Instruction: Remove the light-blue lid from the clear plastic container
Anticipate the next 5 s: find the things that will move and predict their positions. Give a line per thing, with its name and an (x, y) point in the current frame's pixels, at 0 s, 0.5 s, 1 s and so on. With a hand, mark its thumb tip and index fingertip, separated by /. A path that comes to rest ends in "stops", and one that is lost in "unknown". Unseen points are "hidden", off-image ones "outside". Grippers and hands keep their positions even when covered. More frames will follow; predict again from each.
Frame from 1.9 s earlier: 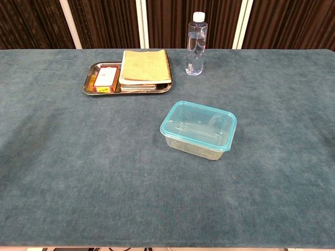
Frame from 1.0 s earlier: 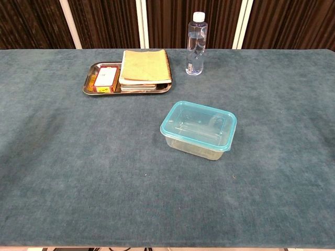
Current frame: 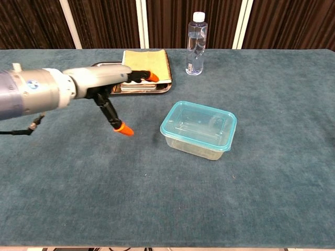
light-blue lid: (199, 125) (199, 125) (204, 124) (208, 123) (208, 124) (209, 126) (210, 129) stops
clear plastic container: (198, 131) (198, 131) (203, 129) (207, 129) (207, 130) (207, 132) (209, 134) stops
left robot hand: (132, 134)/(158, 80) (163, 143)/(187, 94) (182, 145)/(202, 99) (193, 147)/(213, 101) (191, 148)/(213, 101) (191, 150)/(213, 103) (192, 153)/(214, 106) (194, 155)/(216, 108) stops
right robot hand: outside outside outside outside (330, 149)/(321, 77) (288, 157)/(281, 87) (244, 166)/(243, 98) (238, 163)/(241, 97) (235, 161)/(241, 97) (236, 160)/(243, 97) (237, 162)/(244, 100)

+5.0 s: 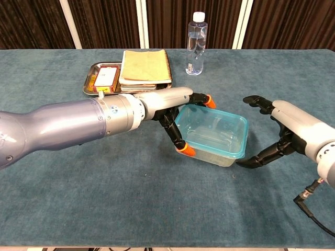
light-blue lid: (210, 130) (209, 131) (209, 131) (208, 130) (208, 127) (210, 124) (209, 124) (207, 122) (204, 116) stops
clear plastic container: (209, 136) (208, 137) (208, 138) (207, 138) (207, 136) (209, 133) (208, 133) (206, 132) (203, 129) stops
left robot hand: (194, 155)/(215, 107) (192, 156)/(212, 109) (191, 158)/(212, 111) (191, 158)/(212, 111) (192, 153)/(213, 108) (191, 154)/(214, 104) (191, 155)/(215, 103) (190, 155)/(214, 104) (188, 153)/(211, 103) stops
right robot hand: (237, 162)/(244, 100) (234, 157)/(243, 94) (235, 154)/(245, 93) (234, 151)/(246, 91) (236, 149)/(244, 84) (236, 146)/(247, 81) (236, 145)/(247, 81) (228, 142)/(239, 78) (222, 134)/(235, 69) (220, 132)/(233, 69) (215, 129)/(223, 86)

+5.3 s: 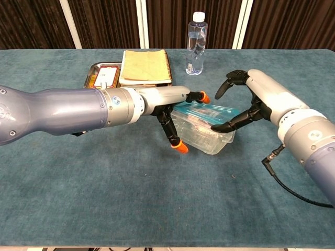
light-blue lid: (206, 113) (211, 109) (220, 104) (222, 103) (224, 92) (226, 86) (242, 80) (273, 57) (311, 68) (309, 111) (292, 112)
clear plastic container: (202, 129) (208, 124) (216, 118) (219, 117) (221, 108) (224, 105) (225, 132) (222, 143) stops
left robot hand: (187, 151)/(209, 102) (191, 145)/(212, 93) (194, 135)/(215, 82) (190, 135)/(211, 82) (190, 125)/(211, 71) (190, 113)/(210, 57) (185, 106)/(205, 49) (172, 90)/(193, 31) (126, 69)/(151, 5) (71, 79)/(104, 3) (40, 85)/(70, 6)
right robot hand: (211, 128)/(216, 98) (222, 121)/(228, 105) (235, 114)/(240, 107) (238, 111)/(242, 104) (239, 99)/(243, 92) (238, 87)/(244, 81) (242, 68)/(248, 58) (263, 42)/(270, 28) (306, 55)/(310, 44) (301, 99)/(304, 91) (283, 107)/(277, 69)

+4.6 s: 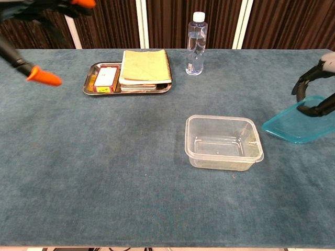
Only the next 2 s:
light-blue lid: (306, 120) (288, 110) (300, 104) (297, 117) (297, 117)
left robot hand: (61, 83)/(95, 4) (35, 85)/(64, 6) (31, 86)/(60, 5) (23, 89)/(52, 7) outside
right robot hand: (298, 108)/(300, 100) (280, 107)/(272, 61) (299, 86)/(295, 36) (331, 79)/(331, 30) outside

